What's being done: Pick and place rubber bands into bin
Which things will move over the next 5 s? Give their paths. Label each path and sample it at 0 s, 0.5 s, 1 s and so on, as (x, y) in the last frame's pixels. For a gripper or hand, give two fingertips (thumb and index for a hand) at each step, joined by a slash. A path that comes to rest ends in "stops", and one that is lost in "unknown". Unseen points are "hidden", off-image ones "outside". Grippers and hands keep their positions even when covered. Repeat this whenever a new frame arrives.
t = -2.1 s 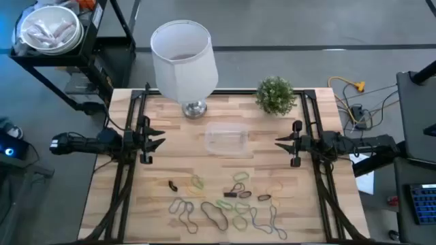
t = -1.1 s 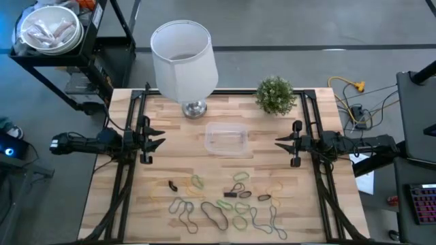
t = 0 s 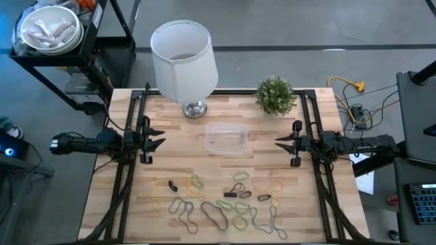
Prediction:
robot's left gripper: (167, 134)/(167, 139) (167, 134)/(167, 139) (165, 132)/(166, 138) (164, 132)/(165, 137) (169, 149)/(167, 154) (189, 152)/(188, 158) (195, 165)/(194, 170) (182, 182)/(182, 187) (175, 188)/(175, 193) stops
robot's right gripper: (275, 143)/(275, 140) (275, 143)/(275, 140) (275, 143)/(275, 141) (275, 142)/(275, 140) (286, 157)/(285, 154) (288, 158)/(287, 155) (290, 156)/(289, 153) (283, 158)/(282, 155) (275, 160)/(275, 157) stops

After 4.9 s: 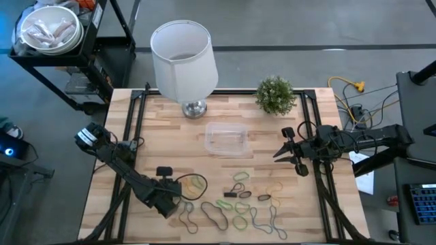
black rubber band: hidden hidden hidden (198, 165) hidden hidden (225, 144) stops
robot's left gripper: (173, 188)/(173, 193) (173, 188)/(173, 192) (178, 189)/(178, 189) (207, 160)/(207, 160) (220, 135)/(220, 135) (221, 133)/(222, 137) (216, 138)/(217, 143) (206, 161)/(205, 167) (196, 175)/(195, 180) stops
robot's right gripper: (274, 161)/(273, 158) (274, 161)/(273, 158) (274, 161)/(273, 158) (274, 161)/(273, 158) (274, 161)/(273, 158) (274, 161)/(273, 158) (271, 167)/(270, 164) (257, 183)/(255, 180) (250, 189)/(249, 187) (247, 193)/(246, 190) (246, 193)/(245, 190)

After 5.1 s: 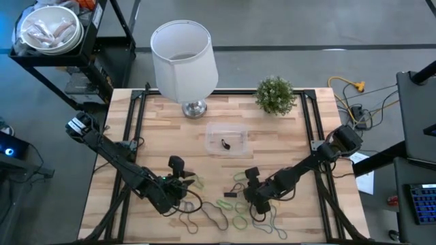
black rubber band: hidden hidden (238, 186) hidden hidden hidden hidden hidden hidden (236, 133) (236, 133)
robot's right gripper: (246, 193)/(246, 190) (244, 190)/(244, 190) (237, 180)/(237, 180) (231, 147)/(231, 147) (227, 132)/(227, 132) (226, 132)/(226, 129) (227, 136)/(227, 130) (227, 136)/(227, 129) (232, 159)/(231, 152) (249, 197)/(246, 190) (256, 208)/(253, 203)

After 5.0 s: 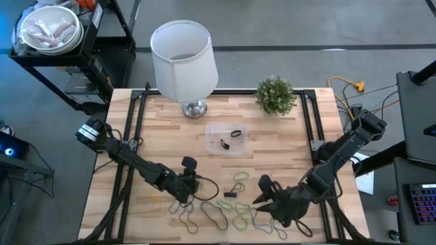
green rubber band: (198, 182) hidden hidden hidden hidden (219, 134) stops
robot's left gripper: (201, 177)/(200, 181) (203, 180)/(202, 185) (202, 184)/(202, 185) (207, 175)/(207, 175) (220, 164)/(220, 164) (221, 131)/(221, 131) (218, 130)/(218, 130) (218, 126)/(218, 131) (211, 145)/(211, 150) (204, 171)/(203, 176) (197, 190)/(195, 195)
robot's right gripper: (256, 208)/(253, 203) (256, 208)/(253, 204) (256, 208)/(253, 204) (256, 208)/(254, 204) (256, 208)/(254, 204) (255, 208)/(254, 205) (256, 208)/(254, 205) (256, 207)/(254, 204) (261, 201)/(259, 198) (262, 198)/(262, 195) (260, 194)/(260, 191)

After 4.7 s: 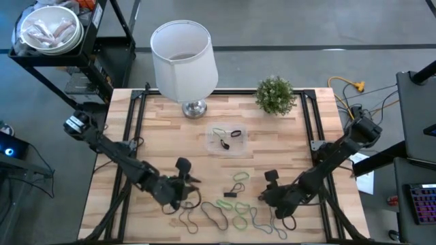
black rubber band: (264, 197) (264, 197) (264, 197) (261, 196) (247, 179) (233, 147) (226, 133) (222, 135) stops
robot's left gripper: (200, 182)/(199, 187) (196, 189)/(194, 195) (196, 189)/(194, 195) (196, 189)/(194, 195) (196, 189)/(194, 195) (196, 189)/(194, 195) (196, 189)/(194, 194) (196, 189)/(194, 194) (185, 184)/(185, 189) (182, 193)/(182, 199) (181, 197)/(180, 202)
robot's right gripper: (262, 196)/(261, 194) (260, 195)/(260, 192) (260, 197)/(260, 195) (260, 195)/(260, 195) (246, 175)/(246, 175) (231, 140)/(231, 140) (229, 130)/(229, 130) (228, 132)/(228, 127) (229, 145)/(229, 138) (236, 178)/(234, 172) (242, 192)/(239, 187)

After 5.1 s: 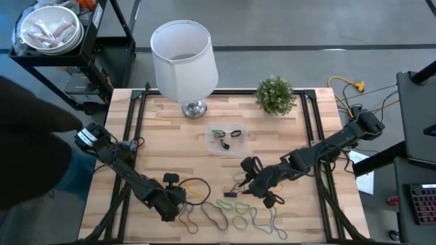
gray rubber band: hidden hidden hidden (191, 193) (199, 182) (206, 165) (214, 146) (225, 138) (225, 141) (224, 143) (224, 145)
human hand: outside (81, 82)/(84, 87) (71, 24)/(79, 26) outside outside outside outside outside outside outside (77, 5)/(71, 9)
robot's left gripper: (181, 197)/(180, 203) (180, 198)/(180, 202) (179, 200)/(179, 200) (182, 190)/(182, 190) (196, 178)/(196, 178) (202, 163)/(202, 163) (212, 141)/(212, 141) (220, 127)/(220, 127) (219, 128)/(219, 128) (219, 127)/(219, 132) (216, 133)/(216, 139)
robot's right gripper: (242, 192)/(239, 187) (242, 192)/(239, 187) (242, 192)/(240, 187) (242, 192)/(240, 188) (243, 191)/(241, 187) (243, 187)/(242, 184) (244, 187)/(242, 184) (245, 186)/(244, 183) (245, 186)/(244, 183) (245, 186)/(244, 183) (250, 187)/(249, 184)

